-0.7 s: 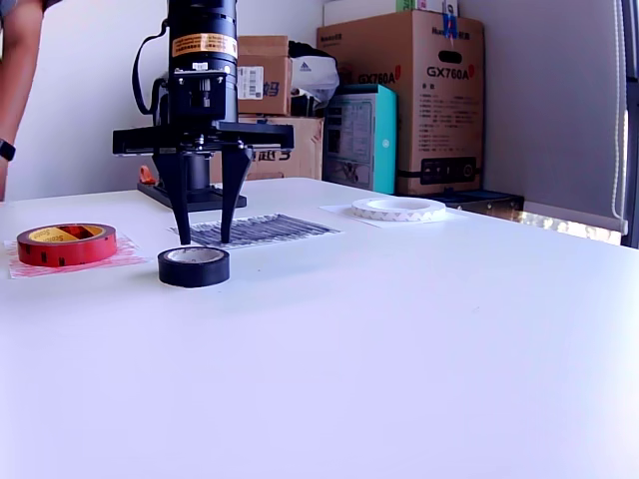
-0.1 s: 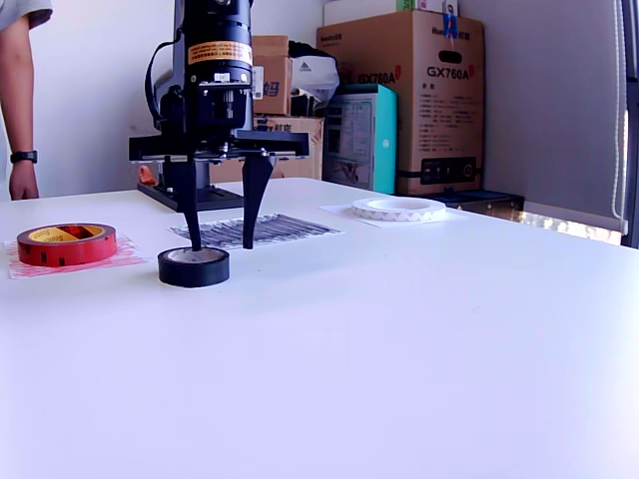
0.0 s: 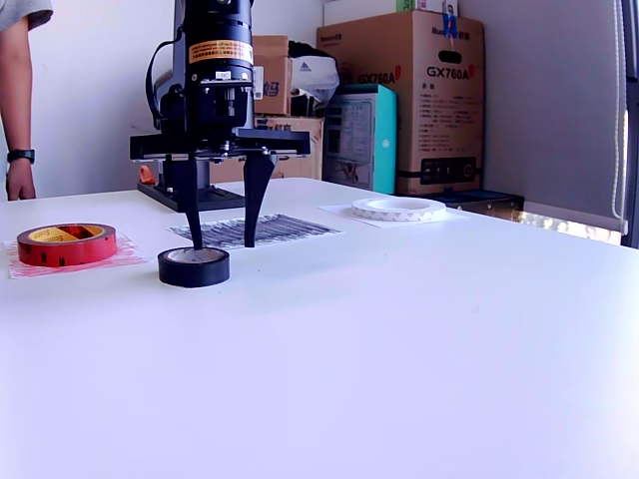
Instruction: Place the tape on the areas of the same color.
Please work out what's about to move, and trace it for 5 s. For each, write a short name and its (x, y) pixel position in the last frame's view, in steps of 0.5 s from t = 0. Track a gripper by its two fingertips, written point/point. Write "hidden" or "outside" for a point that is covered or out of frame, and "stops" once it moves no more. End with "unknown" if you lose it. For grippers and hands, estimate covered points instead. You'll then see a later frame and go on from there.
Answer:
black tape roll: (194, 267) (194, 267) (195, 259) (257, 213) (265, 206) (256, 212) (251, 218) stops
black robot gripper: (198, 249)/(250, 246) (204, 264)/(244, 262) (214, 259)/(237, 257) (276, 212)/(292, 210) (282, 206)/(296, 204) (272, 212)/(284, 210) (264, 218)/(279, 215) (262, 214)/(282, 211) (278, 166)/(299, 168) (296, 93)/(303, 89) (266, 45)/(272, 39)

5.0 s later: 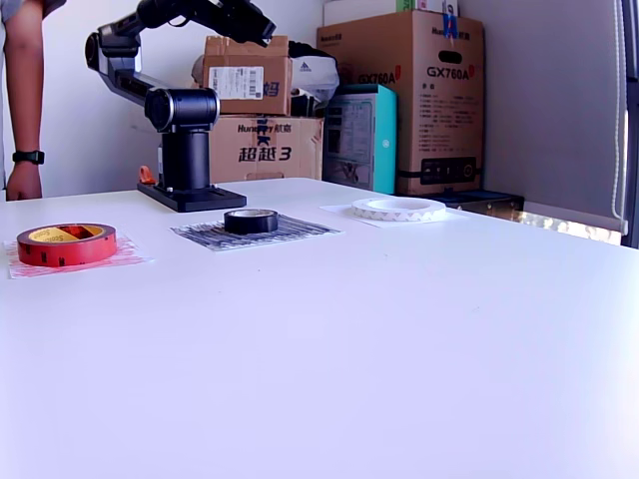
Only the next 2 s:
black robot gripper: (266, 45)/(272, 39) (256, 40)/(262, 35) (250, 47)/(256, 43) (249, 70)/(255, 66) (248, 85)/(254, 81)

